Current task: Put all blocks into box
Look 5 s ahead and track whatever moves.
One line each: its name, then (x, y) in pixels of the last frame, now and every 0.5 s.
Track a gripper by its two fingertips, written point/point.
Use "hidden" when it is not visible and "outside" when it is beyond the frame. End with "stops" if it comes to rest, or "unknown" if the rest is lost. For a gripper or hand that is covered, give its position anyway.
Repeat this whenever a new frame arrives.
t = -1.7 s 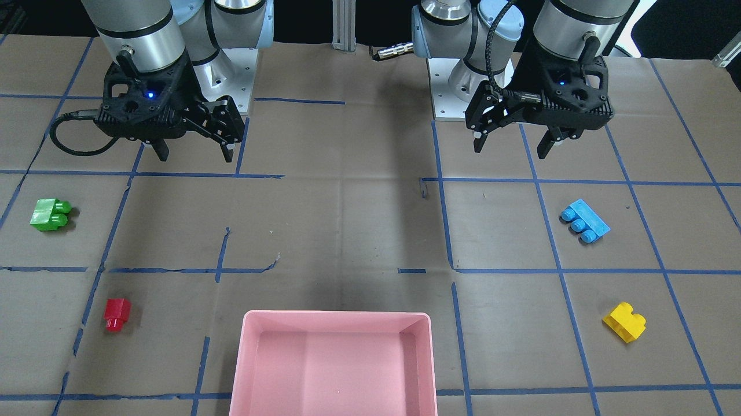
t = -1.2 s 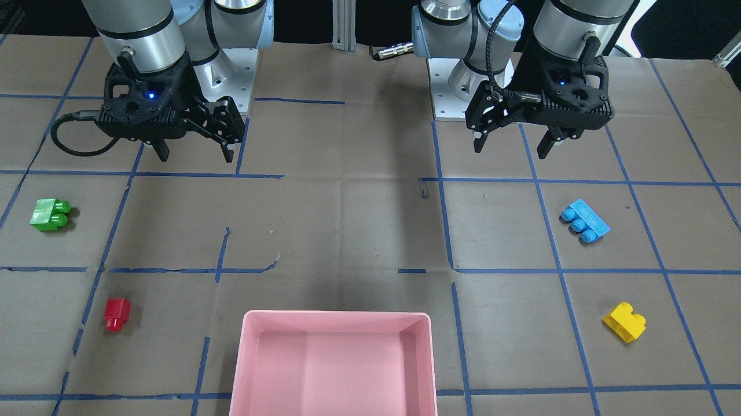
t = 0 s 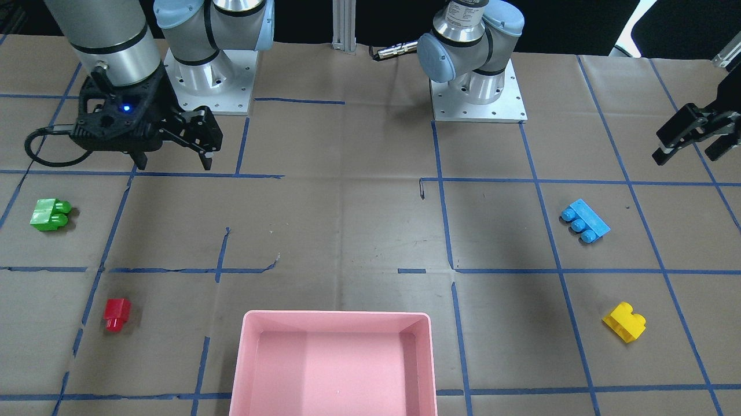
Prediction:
green block: (51, 214) (51, 214) (51, 214) (51, 214) (51, 214) (51, 214) (51, 214) (51, 214) (51, 214) (48, 215) (37, 222)
blue block: (585, 221) (585, 221) (585, 221) (585, 221) (585, 221) (585, 221) (585, 221) (585, 221) (585, 221) (591, 221) (616, 212)
robot's left gripper: (710, 156)/(662, 161) (720, 143)/(676, 156) (716, 137)/(685, 161) (664, 147)/(642, 174) (634, 178)/(615, 205) (616, 202)/(597, 228) (601, 210)/(582, 234) (593, 214)/(574, 237) (591, 216)/(575, 236) (593, 220)/(580, 235) (620, 218)/(607, 234)
robot's right gripper: (199, 167)/(139, 167) (130, 172)/(69, 175) (81, 188)/(21, 192) (53, 191)/(1, 188) (53, 200)/(8, 199) (75, 210)/(35, 209) (68, 217)/(27, 214) (66, 217)/(27, 215) (72, 216)/(33, 214) (70, 215)/(36, 212) (57, 216)/(31, 214)

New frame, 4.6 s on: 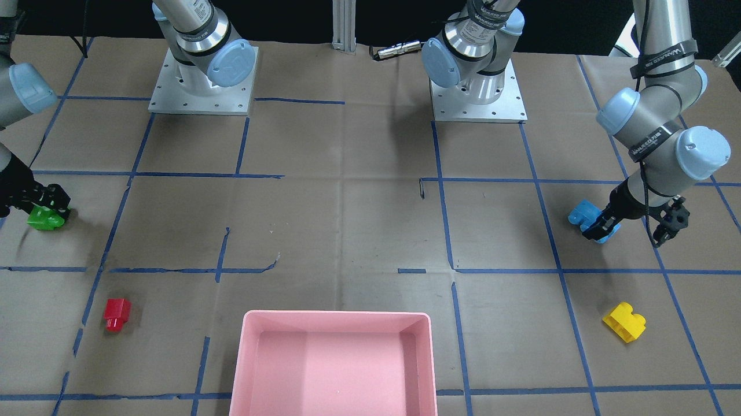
green block: (47, 215) (34, 225) (20, 234) (100, 282) (243, 355) (325, 376) (362, 384) stops
blue block: (593, 221) (624, 209) (655, 198) (629, 216) (565, 255) (516, 300) (470, 341) (413, 373) (373, 388) hidden hidden
robot's left gripper: (598, 220)/(585, 236) (630, 213)/(618, 230) (675, 194)/(659, 211) (633, 213)/(605, 226) (570, 265)/(534, 273) (524, 317)/(486, 322) (490, 341)/(452, 347) (430, 378)/(392, 385) (385, 389)/(350, 397) (396, 409)/outside (430, 367)/(370, 380)
robot's right gripper: (69, 215)/(37, 213) (47, 216)/(19, 213) (16, 218)/outside (116, 272)/(75, 291) (274, 346)/(240, 374) (350, 339)/(311, 373) (345, 327)/(299, 365) (206, 311)/(146, 331) (115, 302)/(51, 308) (123, 308)/(68, 309) (137, 308)/(88, 308)

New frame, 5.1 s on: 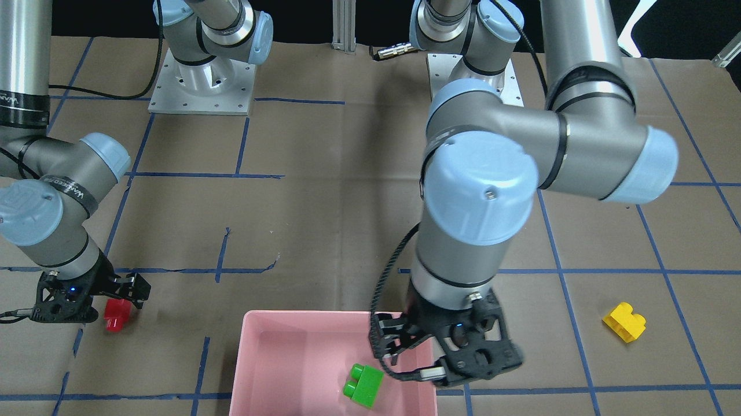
red block: (116, 314) (109, 314) (102, 314) (119, 321) (204, 347) (288, 372) (321, 391) (304, 403) stops
yellow block: (624, 321) (624, 321) (624, 321) (624, 321) (624, 321) (624, 321) (624, 321) (624, 321) (646, 314) (674, 305) (696, 297)
robot's left gripper: (454, 346)/(393, 361) (600, 293)/(549, 317) (709, 258)/(676, 290) (735, 248)/(711, 283) (693, 272)/(675, 309) (654, 297)/(638, 331) (635, 308)/(618, 339) (627, 305)/(611, 333) (625, 306)/(613, 327) (658, 300)/(645, 321) (700, 285)/(675, 301)
robot's right gripper: (140, 305)/(92, 305) (140, 301)/(98, 301) (132, 302)/(107, 301) (108, 299)/(89, 299) (192, 304)/(173, 308) (314, 360)/(296, 369) (347, 358)/(311, 376) (304, 332)/(250, 351) (229, 235)/(170, 249) (218, 140)/(161, 145) (206, 130)/(151, 125)

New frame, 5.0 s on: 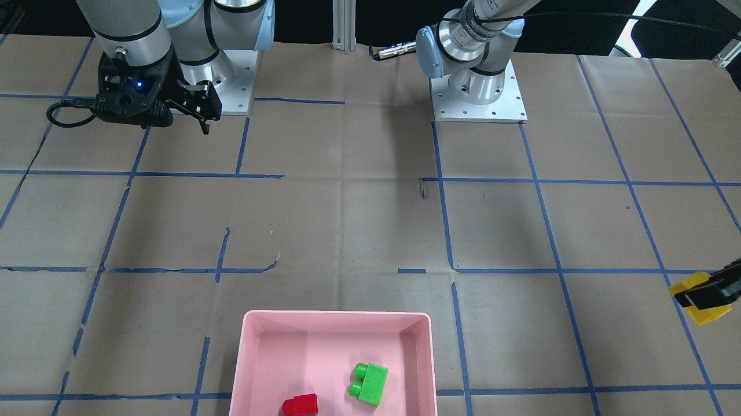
yellow block: (700, 297) (609, 305) (530, 330) (457, 365) (384, 399) (377, 408) (378, 413) stops
robot's left gripper: (700, 285)/(677, 302) (608, 293)/(571, 301) (484, 326)/(446, 334) (413, 372)/(378, 379) (391, 388)/(357, 394) (404, 392)/(357, 397) (466, 334)/(403, 343) (501, 265)/(437, 267) (510, 209)/(452, 201) (513, 178)/(457, 170) (529, 168)/(471, 161)
robot's right gripper: (206, 130)/(150, 125) (224, 129)/(171, 126) (232, 133)/(178, 132) (230, 143)/(176, 142) (227, 143)/(172, 142) (227, 142)/(172, 141) (226, 142)/(171, 141) (226, 142)/(170, 142) stops

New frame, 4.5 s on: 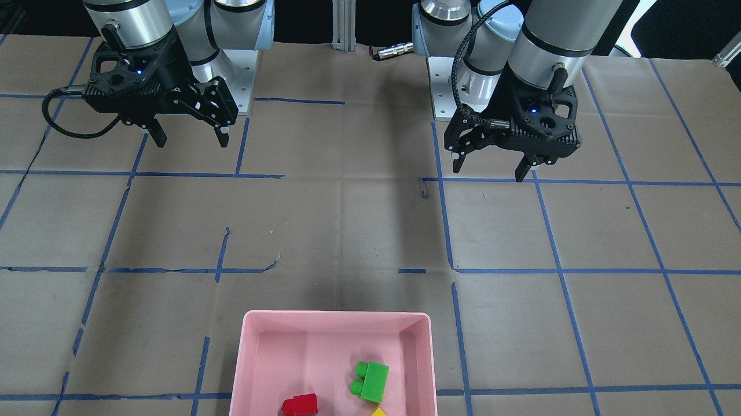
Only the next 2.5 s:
robot's left gripper: (513, 180)/(456, 171) (527, 168)/(469, 161) (539, 163)/(482, 158) (536, 163)/(479, 158) stops

